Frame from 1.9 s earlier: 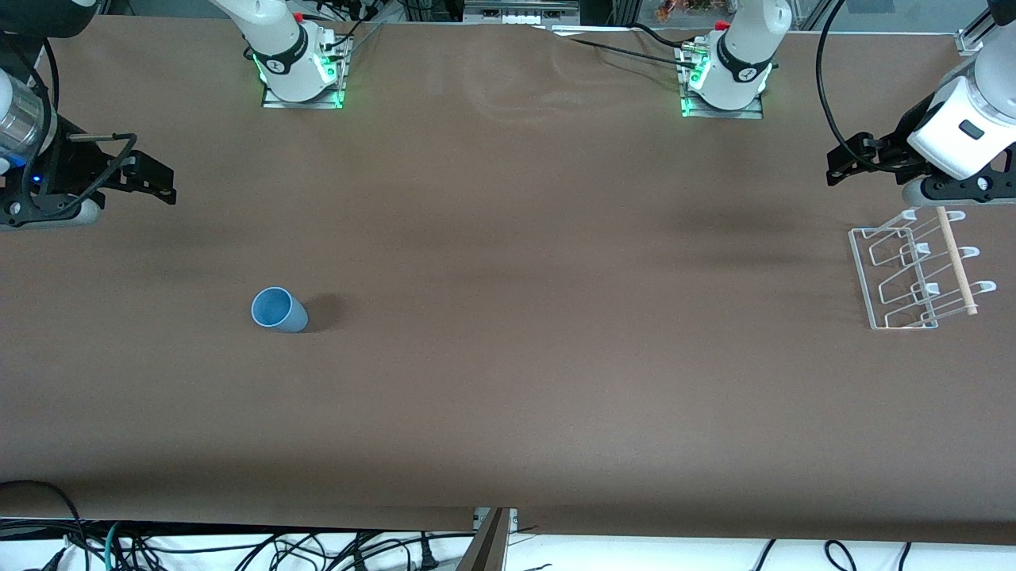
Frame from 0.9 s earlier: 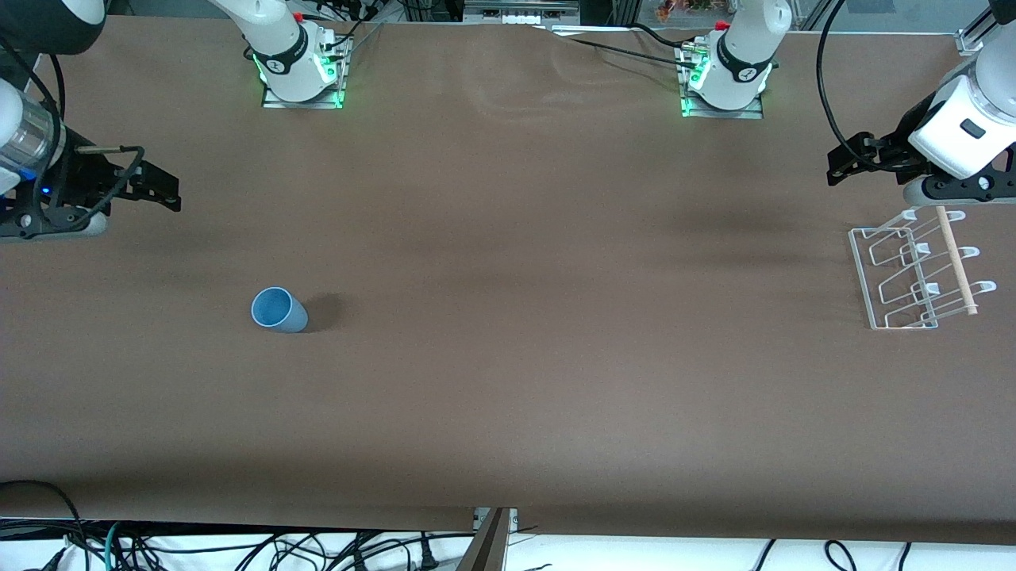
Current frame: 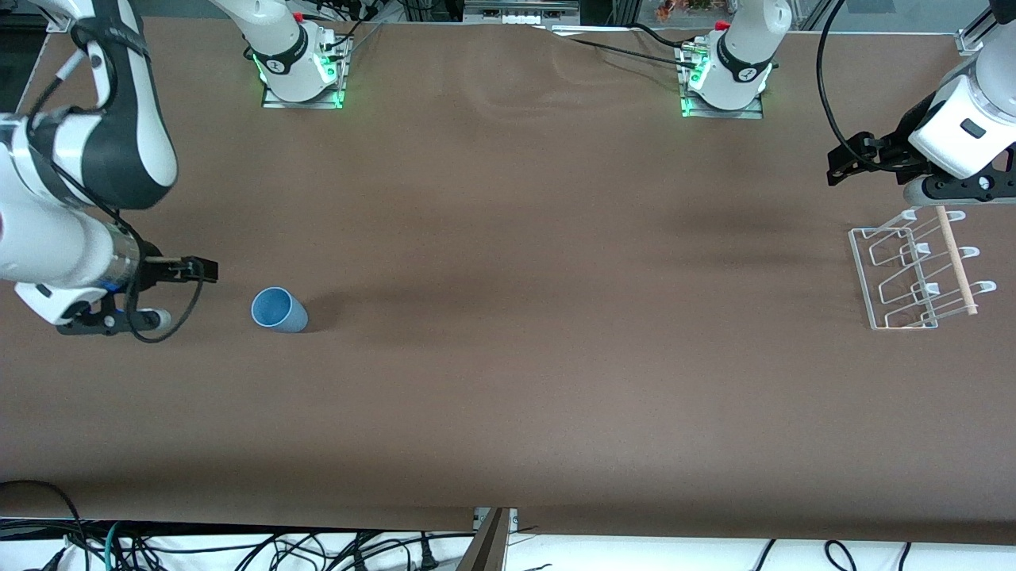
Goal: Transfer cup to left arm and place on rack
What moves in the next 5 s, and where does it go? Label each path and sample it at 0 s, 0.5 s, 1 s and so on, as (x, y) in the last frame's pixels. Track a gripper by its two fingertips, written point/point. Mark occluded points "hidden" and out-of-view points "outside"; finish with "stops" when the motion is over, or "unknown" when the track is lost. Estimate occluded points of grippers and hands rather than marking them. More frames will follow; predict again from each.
blue cup: (279, 309) (279, 309) (279, 309) (279, 309) (286, 310) (304, 312) (321, 315) (371, 308) (444, 295) (522, 286) (561, 268)
robot's left gripper: (831, 179)/(894, 178) (831, 179)/(894, 178) (831, 179)/(894, 178) (831, 179)/(894, 178) (831, 179)/(894, 178) (831, 179)/(893, 178) (807, 179)/(865, 180) (767, 195)/(816, 206) (759, 217)/(786, 253) (732, 228)/(747, 283) (644, 226)/(651, 285)
robot's right gripper: (154, 278)/(209, 276) (191, 298)/(240, 296) (215, 301)/(260, 299) (226, 303)/(269, 302) (241, 304)/(264, 303) (255, 306)/(258, 306) (279, 314)/(281, 314) (352, 304)/(354, 305) (421, 286)/(423, 287) (498, 276)/(500, 277) (539, 257)/(540, 258)

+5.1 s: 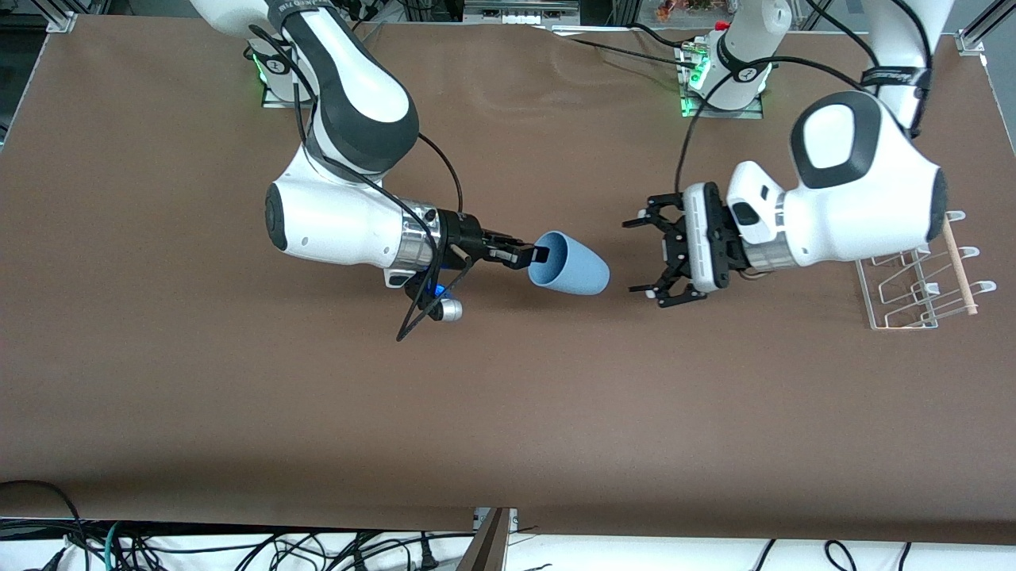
blue cup: (568, 265) (580, 255) (581, 254) hidden hidden hidden hidden hidden (929, 221) (941, 229) (951, 236)
robot's left gripper: (628, 227)/(634, 286) (577, 234)/(586, 290) (571, 241)/(579, 285) (577, 241)/(585, 286) (660, 244)/(666, 287) (744, 227)/(754, 266) (824, 192)/(847, 227) (895, 190)/(924, 223) (912, 200)/(939, 230) (941, 216)/(969, 245) (950, 223)/(977, 252)
robot's right gripper: (542, 254)/(544, 255) (555, 244)/(557, 245) (554, 242)/(560, 245) (514, 249)/(541, 267) (465, 256)/(493, 279) (394, 275)/(433, 289) (282, 304)/(330, 313) (165, 295)/(225, 298) (120, 245)/(185, 249) (93, 221)/(159, 221) (91, 218)/(157, 219)

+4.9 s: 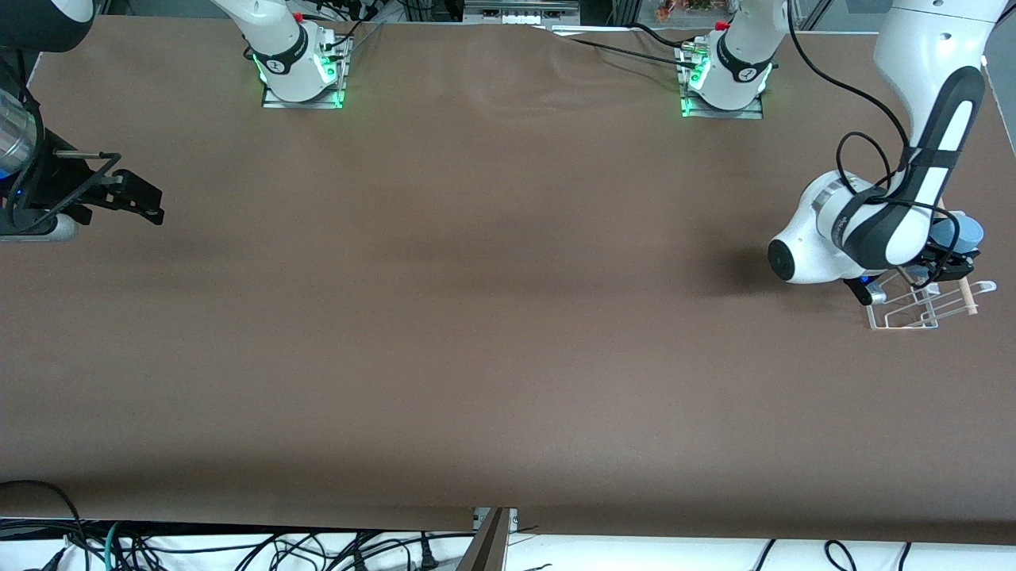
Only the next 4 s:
blue cup: (951, 236) (951, 235) (952, 235) (915, 251) hidden hidden hidden hidden (892, 257)
robot's left gripper: (949, 224)/(977, 253) (948, 222)/(975, 251) (951, 222)/(977, 252) (945, 220)/(977, 257) (953, 219)/(988, 256) (922, 211)/(976, 235) (868, 217)/(923, 233) (827, 219)/(880, 235) (837, 218)/(897, 230)

